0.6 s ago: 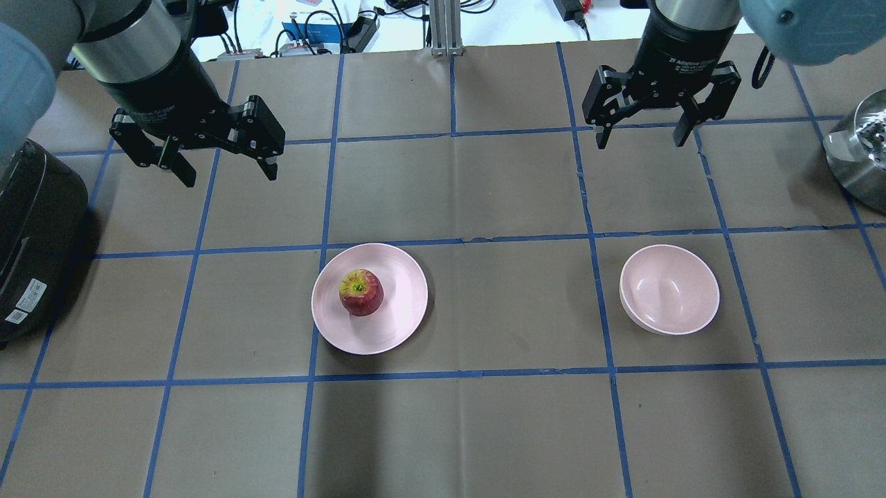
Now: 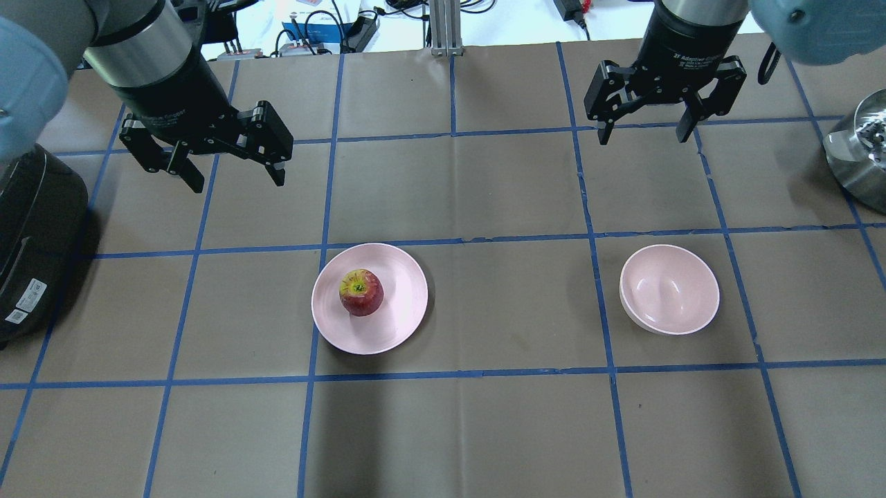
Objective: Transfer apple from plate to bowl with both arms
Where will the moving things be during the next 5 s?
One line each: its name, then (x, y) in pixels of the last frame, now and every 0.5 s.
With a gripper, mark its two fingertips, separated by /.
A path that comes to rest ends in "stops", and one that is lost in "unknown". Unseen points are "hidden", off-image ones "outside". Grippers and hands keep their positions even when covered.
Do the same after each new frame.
red apple: (361, 293) (361, 293) (361, 293) (361, 293) (361, 293) (360, 288) (361, 252) (369, 203) (385, 201) (404, 215) (469, 237)
pink bowl: (669, 289) (669, 289) (669, 289) (669, 289) (669, 289) (666, 288) (636, 273) (571, 256) (539, 262) (526, 267) (522, 268)
robot's left gripper: (206, 189)/(280, 182) (245, 239)/(310, 232) (311, 255)/(365, 248) (326, 282)/(378, 278) (333, 293)/(383, 289) (340, 293)/(380, 290) (341, 255)/(381, 250) (348, 204)/(394, 199) (354, 198)/(402, 194) (373, 214)/(420, 206) (447, 243)/(488, 230)
robot's right gripper: (604, 139)/(677, 137) (604, 139)/(676, 138) (624, 160)/(693, 158) (673, 216)/(732, 216) (676, 266)/(726, 263) (683, 289)/(707, 288) (688, 277)/(690, 278) (609, 263)/(612, 264) (561, 275)/(564, 276) (555, 248)/(583, 252) (602, 177)/(665, 180)

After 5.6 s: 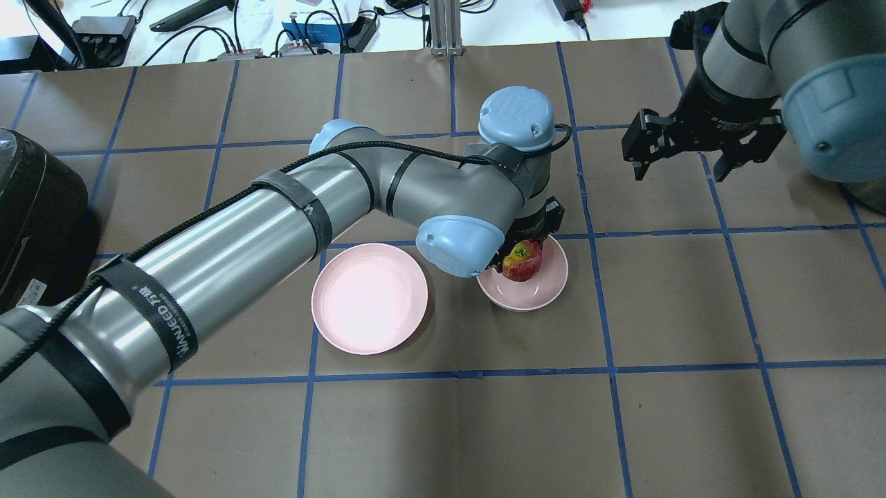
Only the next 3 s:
robot's left gripper: (499, 267)/(533, 248) (503, 275)/(540, 254) (492, 255)/(540, 233) (385, 210)/(448, 193) (263, 188)/(334, 185) (228, 187)/(300, 189) (227, 186)/(299, 189)
robot's right gripper: (641, 173)/(714, 175) (683, 177)/(761, 177) (682, 178)/(759, 178) (664, 170)/(740, 172) (630, 167)/(702, 171) (609, 166)/(681, 170) (597, 165)/(671, 167)

